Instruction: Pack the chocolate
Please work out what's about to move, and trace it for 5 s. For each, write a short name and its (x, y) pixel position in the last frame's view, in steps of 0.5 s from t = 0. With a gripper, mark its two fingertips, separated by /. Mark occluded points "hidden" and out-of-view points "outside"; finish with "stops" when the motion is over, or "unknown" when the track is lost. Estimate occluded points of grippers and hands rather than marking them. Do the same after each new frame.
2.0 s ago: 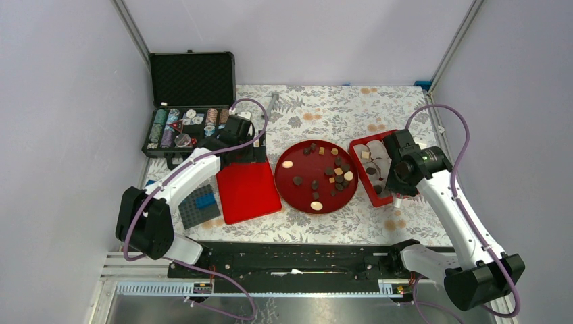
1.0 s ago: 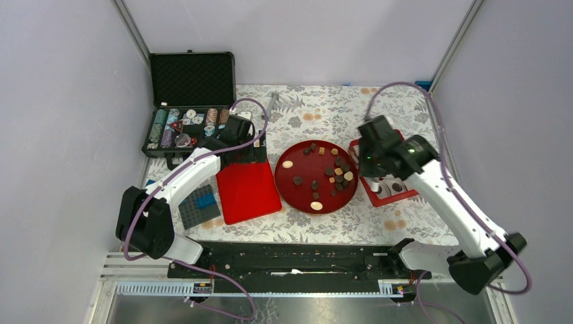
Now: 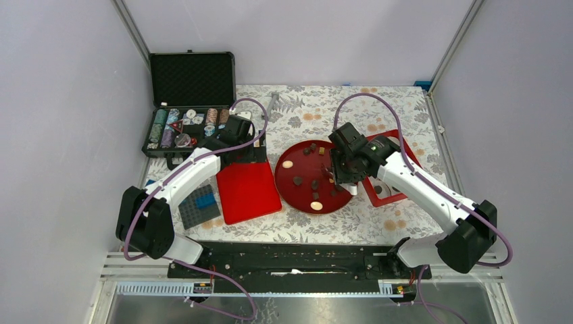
metal tongs: (340, 180) (340, 179) (338, 181) (337, 182) (335, 183) (335, 183) (342, 177) (375, 179) (384, 178) (384, 176) (379, 175)
robot's right gripper: (336, 182)/(346, 180) (337, 181)/(349, 180) (334, 182)/(345, 180) (333, 183)/(343, 181) (330, 185)/(341, 183) (331, 185)/(340, 183) (334, 174)/(343, 173) (377, 175)/(387, 176) (383, 180)/(392, 181) stops

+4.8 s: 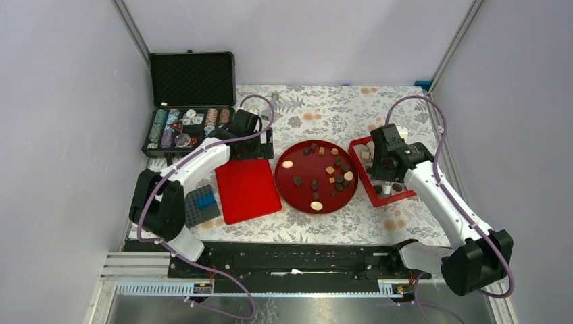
metal tongs: (384, 175) (370, 173) (355, 171) (350, 171) (349, 173) (349, 173) (361, 168) (373, 163) (376, 160) (364, 159) (350, 172)
robot's right gripper: (379, 176)/(393, 178) (381, 162)/(387, 163) (350, 169)/(357, 169) (345, 171)/(355, 169) (344, 175)/(354, 174) (345, 173)/(352, 172) (374, 149)/(383, 150) (379, 162)/(387, 163) (376, 157)/(387, 160) (378, 153)/(383, 154) (346, 173)/(351, 172)

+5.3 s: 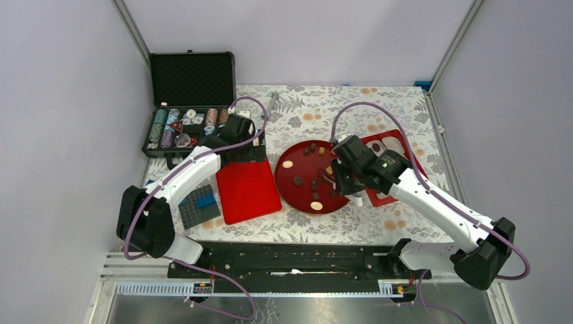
metal tongs: (342, 188) (338, 199) (339, 203) (339, 206) (343, 199) (369, 171) (393, 160) (395, 156) (394, 154) (388, 155) (373, 156)
small brown chocolate: (315, 195) (316, 197) (319, 196) (323, 196) (328, 188) hidden hidden hidden hidden hidden hidden
robot's right gripper: (337, 190)/(344, 188) (333, 202)/(342, 199) (334, 207)/(345, 203) (337, 209)/(347, 206) (339, 203)/(347, 200) (357, 170)/(366, 169) (392, 162)/(400, 163) (393, 152)/(402, 154) (391, 153)/(399, 155) (392, 152)/(397, 154) (376, 151)/(380, 152)

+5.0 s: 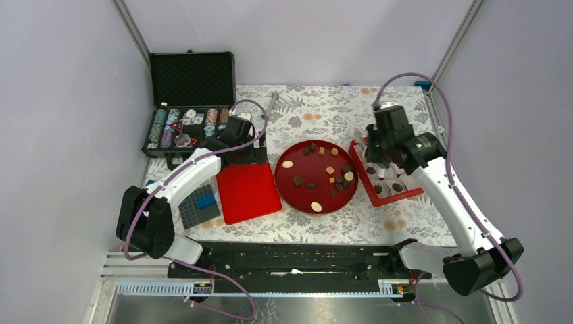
metal tongs: (372, 157) (359, 182) (355, 185) (353, 186) (351, 186) (352, 186) (353, 186) (369, 181) (388, 174) (404, 168) (402, 169)
robot's right gripper: (367, 155)/(372, 155) (355, 186)/(360, 185) (350, 188)/(360, 186) (346, 188)/(357, 185) (348, 187)/(356, 185) (349, 189)/(358, 186) (351, 190)/(359, 188) (351, 174)/(358, 173) (401, 165)/(409, 167) (402, 167)/(409, 170) (399, 171)/(406, 174)

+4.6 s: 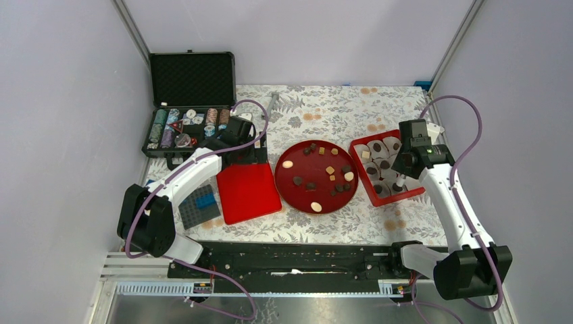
metal tongs: (403, 168) (402, 169) (401, 170) (401, 170) (391, 165) (368, 162) (350, 173) stops
robot's right gripper: (400, 168)/(408, 171) (399, 171)/(406, 174) (398, 171)/(406, 174) (397, 171)/(407, 175) (395, 167)/(403, 170) (351, 163)/(358, 162) (347, 177)/(353, 176) (343, 179)/(352, 177) stops

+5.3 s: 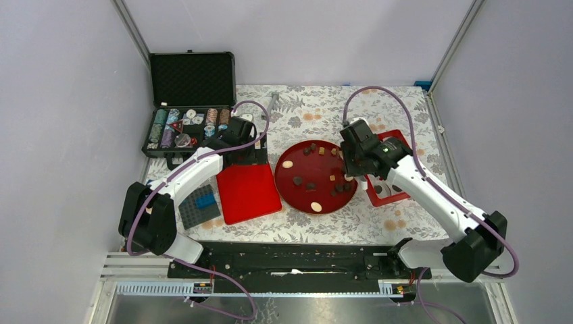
metal tongs: (354, 171) (400, 175) (406, 182) (404, 184) (403, 183) (395, 176) (367, 151) (338, 125) (322, 115) stops
caramel square chocolate: (341, 155) hidden hidden hidden hidden hidden hidden hidden hidden hidden (408, 179)
robot's left gripper: (240, 161)/(265, 160) (239, 157)/(264, 156) (227, 138)/(251, 133) (224, 140)/(248, 136) (224, 140)/(248, 136) (224, 140)/(248, 136) (224, 145)/(248, 140) (220, 148)/(245, 142) (217, 152)/(242, 146) (215, 152)/(241, 146) (213, 158)/(238, 151)
robot's right gripper: (349, 170)/(357, 169) (398, 170)/(408, 172) (408, 181)/(417, 184) (405, 188)/(414, 191) (401, 185)/(412, 188) (401, 179)/(406, 180) (361, 132)/(365, 133) (323, 114)/(327, 114) (318, 117)/(322, 115) (321, 115)/(338, 106) (325, 117)/(349, 112)

